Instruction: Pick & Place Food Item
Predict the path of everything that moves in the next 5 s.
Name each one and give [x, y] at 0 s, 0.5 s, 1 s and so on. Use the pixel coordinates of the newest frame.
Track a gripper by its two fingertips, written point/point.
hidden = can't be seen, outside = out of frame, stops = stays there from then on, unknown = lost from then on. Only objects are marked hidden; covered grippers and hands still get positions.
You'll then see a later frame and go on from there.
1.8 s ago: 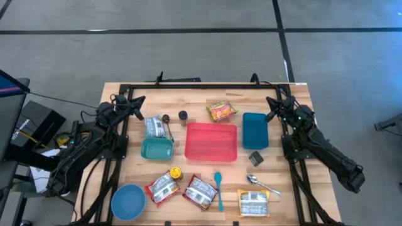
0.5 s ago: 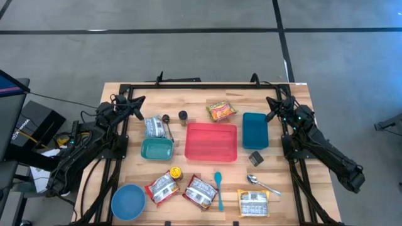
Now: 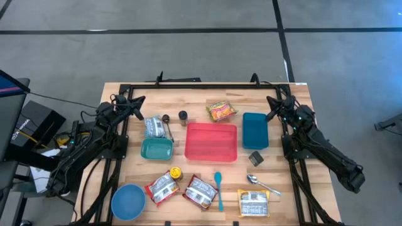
robot's right gripper: [266, 97]/[266, 97] [262, 99]/[262, 99] [264, 103]/[264, 103] [271, 111]/[271, 111] [270, 114]/[270, 114] [258, 118]/[258, 118] [249, 130]/[249, 130] [246, 141]/[246, 141] [256, 151]/[256, 151] [261, 162]/[261, 162] [260, 159]/[262, 159]

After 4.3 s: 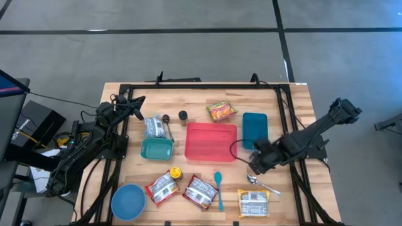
robot's right gripper: [261, 160]/[261, 160] [261, 160]/[261, 160] [259, 160]/[263, 156] [255, 158]/[263, 153] [254, 157]/[262, 152] [254, 158]/[262, 152] [252, 161]/[260, 155] [251, 162]/[258, 157] stops

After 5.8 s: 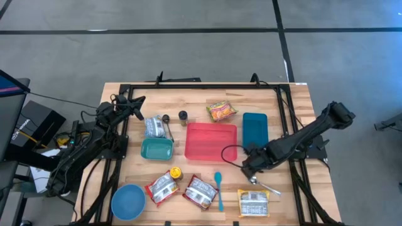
small black box: hidden hidden hidden [254, 137] [254, 128] stops
robot's right gripper: [250, 165]/[254, 161] [246, 163]/[248, 158] [252, 140]/[256, 136] [257, 123]/[261, 120] [257, 122]/[262, 120] [257, 124]/[262, 123] [255, 124]/[260, 123] [255, 125]/[259, 124] [255, 125]/[260, 124] stops

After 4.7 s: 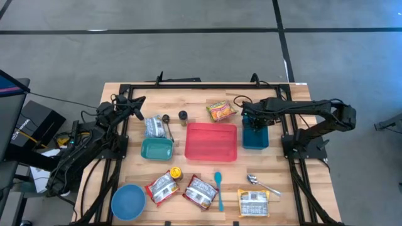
robot's left gripper: [146, 97]/[146, 97] [146, 97]/[146, 97] [146, 97]/[146, 97] [146, 97]/[146, 97] [146, 97]/[146, 97] [144, 94]/[144, 94] [142, 90]/[142, 90] [142, 91]/[142, 91] [143, 94]/[143, 94] [151, 100]/[151, 100] [176, 104]/[176, 104]
robot's right gripper: [254, 126]/[263, 124] [254, 124]/[263, 122] [257, 123]/[266, 121] [252, 126]/[259, 122] [242, 121]/[244, 118] [240, 116]/[241, 116] [222, 136]/[222, 136] [215, 130]/[215, 130] [221, 122]/[221, 122] [231, 114]/[231, 114] [233, 114]/[233, 114]

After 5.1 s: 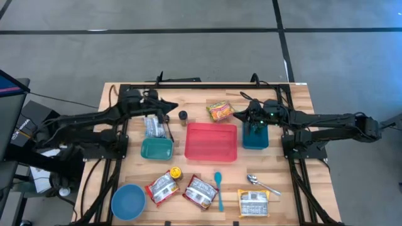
robot's left gripper: [178, 105]/[178, 105] [182, 105]/[182, 105] [186, 107]/[186, 107] [185, 111]/[185, 111] [185, 110]/[185, 111] [181, 105]/[188, 113] [181, 104]/[188, 114] [180, 107]/[188, 116] [182, 110]/[189, 119] stops

